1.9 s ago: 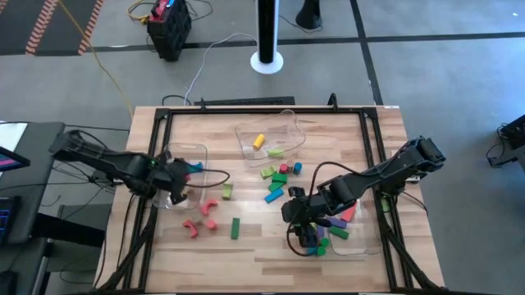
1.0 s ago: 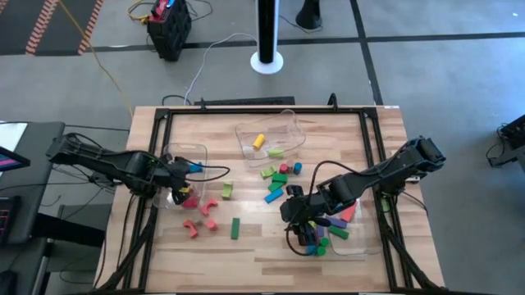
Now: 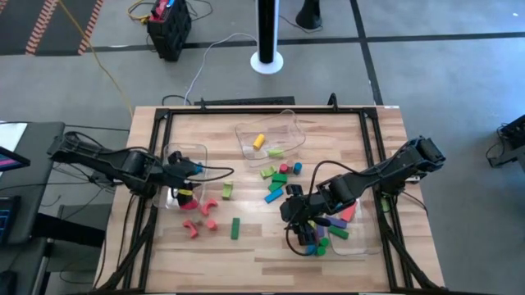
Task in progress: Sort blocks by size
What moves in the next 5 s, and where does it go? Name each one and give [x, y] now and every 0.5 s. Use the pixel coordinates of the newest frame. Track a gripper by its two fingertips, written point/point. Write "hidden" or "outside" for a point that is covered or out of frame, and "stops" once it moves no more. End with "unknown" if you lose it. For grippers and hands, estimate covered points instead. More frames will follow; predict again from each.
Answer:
robot's left gripper: [198, 174]/[201, 183] [203, 180]/[204, 190] [211, 202]/[209, 212] [215, 214]/[212, 224] [215, 219]/[212, 229] [215, 219]/[212, 229] [216, 219]/[213, 227] [215, 217]/[211, 228] [215, 219]/[212, 227] [214, 218]/[212, 225] [227, 212]/[224, 219]

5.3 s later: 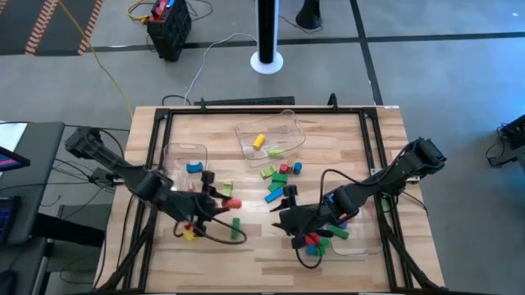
orange cylinder: [232, 203] [237, 202] [238, 206] [241, 205] [246, 203] [251, 201] [250, 198] [250, 197] [250, 191] [252, 179] [260, 154]
robot's left gripper: [232, 198]/[230, 207] [235, 195]/[234, 204] [235, 200]/[234, 210] [237, 197]/[236, 206] [244, 197]/[243, 206] [247, 197]/[246, 206] [247, 194]/[246, 203] [246, 193]/[245, 203] [245, 189]/[245, 200] [241, 182]/[241, 195] [225, 189]/[223, 204]
robot's right gripper: [272, 225]/[270, 211] [256, 212]/[257, 197] [250, 203]/[251, 186] [248, 207]/[249, 188] [247, 209]/[247, 190] [248, 207]/[248, 189] [248, 203]/[249, 191] [249, 202]/[249, 190] [248, 197]/[249, 186] [251, 186]/[252, 176] [260, 161]/[263, 152]

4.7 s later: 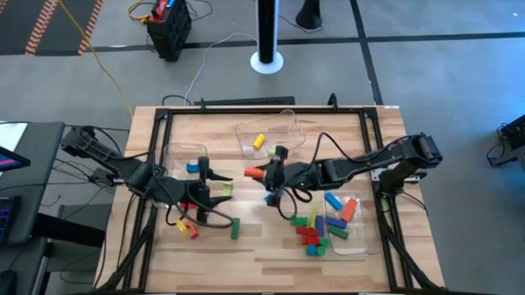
orange cylinder: [254, 172] [266, 144] [273, 131] [273, 136] [274, 137] hidden hidden [280, 127] stops
robot's left gripper: [232, 180]/[232, 195] [226, 198]/[223, 212] [227, 205]/[225, 219] [229, 205]/[228, 220] stops
robot's right gripper: [253, 178]/[255, 169] [265, 149]/[269, 141] [270, 140]/[274, 134] [270, 143]/[274, 137] [273, 148]/[278, 141] [272, 148]/[277, 139] [266, 146]/[271, 136] [275, 185]/[275, 172] [286, 197]/[285, 185] [281, 187]/[282, 175] [282, 185]/[282, 176]

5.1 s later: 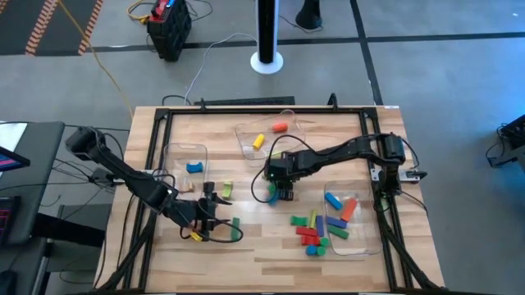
green arch block: hidden hidden hidden [268, 197] [262, 211] [260, 217] [258, 221] [257, 221] [252, 219] [238, 210] [207, 185]
blue rectangular block: [275, 197] [281, 205] stops
green rectangular block: [276, 186] [282, 193] [285, 195] hidden hidden hidden hidden hidden hidden hidden hidden
robot's left gripper: [232, 206]/[231, 220] [236, 207]/[235, 221] [239, 208]/[238, 222] [246, 201]/[244, 215] [249, 209]/[245, 221] [257, 214]/[252, 224] [260, 217]/[255, 226] [258, 221]/[255, 227] [251, 218]/[248, 224] [238, 210]/[235, 217] [208, 179]/[208, 187]
robot's right gripper: [281, 185]/[282, 177] [283, 186]/[283, 182] [281, 188]/[281, 184] [267, 202]/[267, 199] [262, 214]/[261, 210] [257, 221]/[256, 218] [257, 221]/[256, 217] [257, 221]/[256, 217] [258, 222]/[257, 217] [267, 218]/[264, 206] [274, 221]/[271, 208]

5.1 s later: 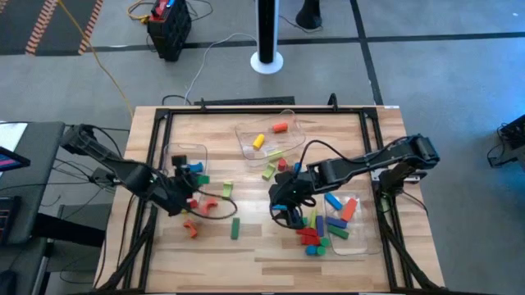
green arch block: [200, 179] hidden [183, 188] [187, 192] [191, 196] [191, 196] [192, 196] [192, 196] hidden hidden hidden
robot's left gripper: [201, 175]/[201, 183] [180, 176]/[182, 184] [180, 176]/[182, 184] [181, 176]/[184, 185] [191, 181]/[193, 190] [204, 191]/[204, 201] [214, 208]/[212, 218] [204, 220]/[200, 231] [200, 214]/[196, 225] [201, 214]/[196, 225] [207, 220]/[200, 230]
robot's right gripper: [274, 221]/[271, 207] [274, 221]/[271, 207] [277, 227]/[274, 213] [277, 228]/[274, 214] [277, 228]/[274, 214] [283, 229]/[280, 215] [290, 236]/[285, 222] [290, 237]/[285, 223] [288, 236]/[284, 222] [287, 236]/[283, 222] [284, 232]/[281, 219]

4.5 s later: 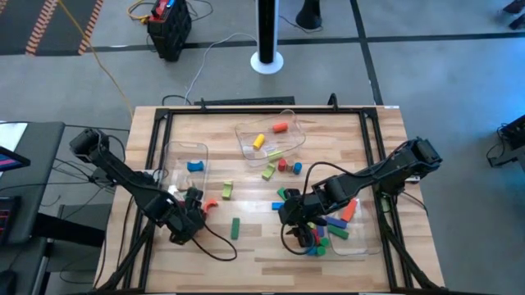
plain wooden cylinder: hidden hidden hidden hidden hidden hidden hidden [233, 205] [241, 206] [246, 205] [251, 202]
robot's left gripper: [201, 214]/[196, 225] [207, 220]/[200, 230] [205, 219]/[197, 227] [203, 217]/[195, 225] [200, 217]/[194, 223] [201, 215]/[197, 221] [219, 203]/[216, 211] [231, 197]/[230, 207] [239, 198]/[236, 208] [242, 198]/[240, 208] [251, 197]/[249, 207]
robot's right gripper: [287, 236]/[283, 222] [284, 232]/[281, 219] [285, 235]/[281, 221] [286, 237]/[282, 223] [286, 236]/[282, 222] [285, 236]/[282, 222] [284, 231]/[280, 217] [266, 212]/[265, 198] [260, 209]/[260, 195] [257, 208]/[258, 194] [255, 207]/[256, 193]

